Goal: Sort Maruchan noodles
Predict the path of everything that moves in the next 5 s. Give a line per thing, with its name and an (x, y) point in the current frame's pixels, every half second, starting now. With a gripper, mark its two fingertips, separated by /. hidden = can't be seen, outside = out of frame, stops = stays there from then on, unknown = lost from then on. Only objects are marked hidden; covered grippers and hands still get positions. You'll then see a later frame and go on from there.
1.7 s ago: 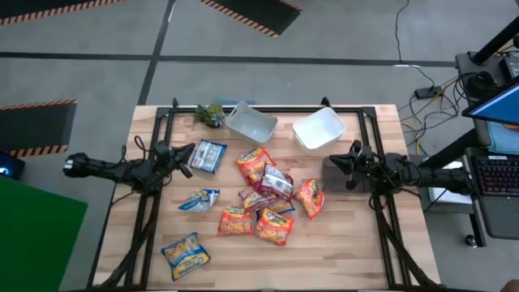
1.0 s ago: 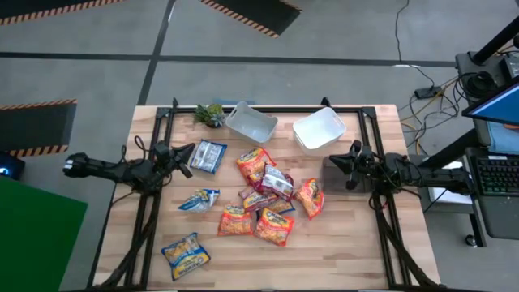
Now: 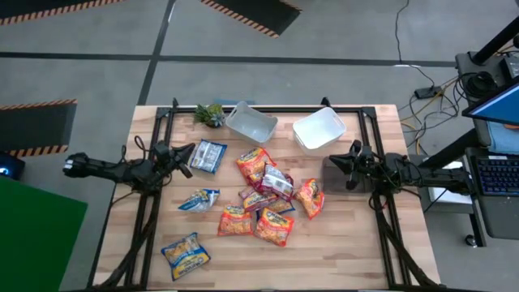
robot's left gripper: (195, 144)/(195, 144) (195, 144)/(195, 144) (201, 152)/(201, 152) (225, 156)/(225, 156) (243, 159)/(243, 159) (265, 187)/(265, 187) (279, 196)/(279, 196) (283, 184)/(282, 193) (273, 178)/(270, 191) (270, 178)/(268, 188) (275, 181)/(275, 181)
robot's right gripper: (328, 159)/(328, 159) (328, 159)/(328, 159) (330, 155)/(330, 155) (335, 149)/(335, 149) (327, 160)/(327, 160) (334, 149)/(334, 149) (341, 142)/(341, 142) (341, 141)/(341, 141) (340, 142)/(340, 142) (338, 144)/(338, 144) (337, 145)/(337, 145)

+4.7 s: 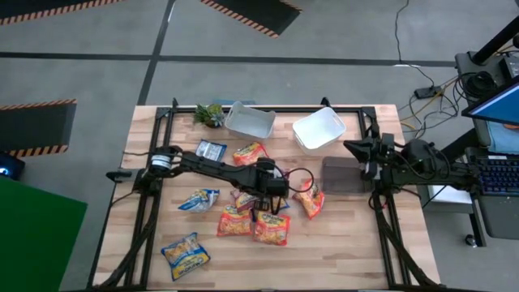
maroon noodle packet: (273, 178) hidden hidden hidden hidden (256, 126) stops
robot's left gripper: (269, 181)/(269, 184) (281, 169)/(281, 169) (272, 116)/(272, 116) (255, 108)/(255, 108) (257, 119)/(257, 119) (259, 121)/(260, 122) (265, 129)/(266, 132) (268, 172)/(267, 175) (261, 174)/(261, 176) (249, 155)/(249, 158) (243, 152)/(243, 155)
robot's right gripper: (337, 145)/(337, 144) (337, 145)/(337, 145) (337, 145)/(337, 145) (337, 146)/(337, 145) (337, 146)/(337, 145) (336, 146)/(336, 146) (336, 147)/(336, 146) (328, 157)/(328, 157) (316, 172)/(316, 171) (300, 177)/(300, 177) (303, 187)/(303, 186)

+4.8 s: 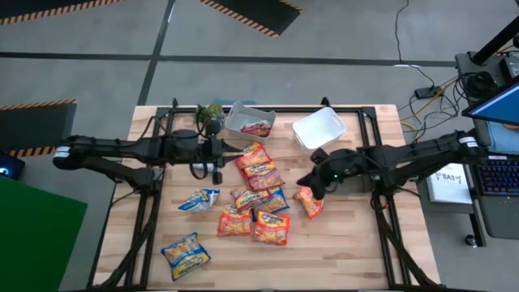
crumpled orange noodle packet: (310, 198) (310, 198) (310, 198) (308, 198) (299, 196) (289, 191) (288, 187) stops
robot's right gripper: (298, 183)/(298, 182) (309, 195)/(309, 194) (305, 212)/(309, 208) (300, 211)/(310, 202) (298, 202)/(299, 201) (290, 191)/(290, 191) (301, 149)/(301, 149) (293, 168)/(297, 163) (278, 191)/(289, 179) (280, 194)/(291, 182) (284, 188)/(286, 186)

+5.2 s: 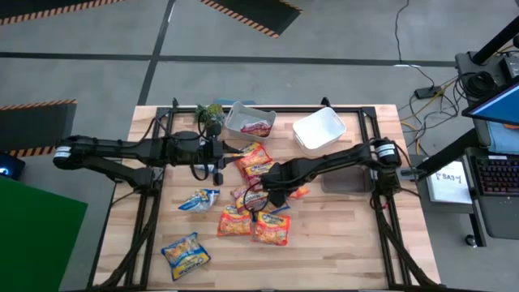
crumpled orange noodle packet: (291, 185) (293, 167) (295, 131) (299, 131) (302, 132) stops
robot's left gripper: (243, 153)/(244, 155) (243, 152)/(243, 155) (242, 152)/(242, 155) (242, 152)/(242, 155) (242, 152)/(242, 154) (242, 152)/(242, 155) (248, 158)/(248, 160) (250, 168)/(250, 170) (216, 163)/(217, 165) (215, 154)/(223, 161) (212, 153)/(219, 160)
robot's right gripper: (285, 187)/(285, 187) (288, 163)/(288, 162) (295, 131)/(295, 131) (313, 119)/(313, 119) (310, 125)/(311, 125) (308, 126)/(312, 124) (307, 131)/(309, 129) (300, 171)/(300, 165) (299, 183)/(299, 176) stops

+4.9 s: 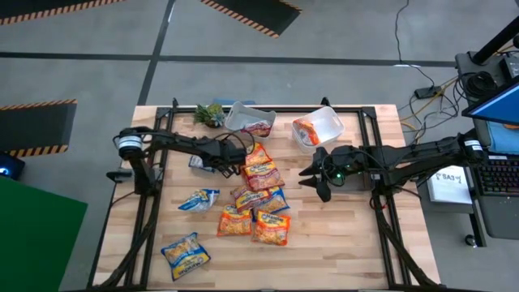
blue noodle packet: (207, 156) (209, 157) (220, 162) (238, 170) (255, 178) (259, 181) (288, 170) (341, 168) (339, 173) (342, 169) (343, 172)
robot's left gripper: (212, 153)/(219, 160) (215, 157)/(216, 158) (224, 153)/(224, 153) (248, 173)/(248, 173) (258, 175)/(258, 175) (259, 174)/(258, 177) (247, 149)/(248, 158) (236, 129)/(240, 137) stops
robot's right gripper: (299, 182)/(299, 175) (299, 182)/(299, 175) (296, 174)/(297, 167) (277, 183)/(277, 167) (265, 184)/(265, 169) (266, 178)/(266, 177) (294, 169)/(294, 168) (335, 166)/(335, 166) (336, 165)/(337, 165) (345, 159)/(346, 159) (349, 166)/(350, 166)

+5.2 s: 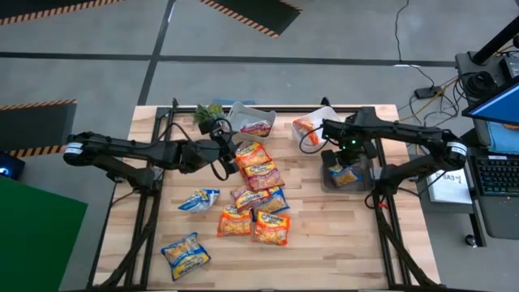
robot's left gripper: (238, 132)/(242, 140) (238, 133)/(242, 140) (237, 133)/(241, 141) (239, 154)/(240, 162) (242, 165)/(244, 172) (237, 152)/(240, 158) (236, 152)/(241, 157) (239, 153)/(245, 160) (241, 156)/(244, 160) (243, 160)/(243, 160) (246, 163)/(246, 163)
robot's right gripper: (342, 166)/(343, 166) (322, 159)/(329, 158) (343, 153)/(348, 151) (318, 161)/(318, 161) (284, 169)/(284, 169) (287, 172)/(287, 172) stops

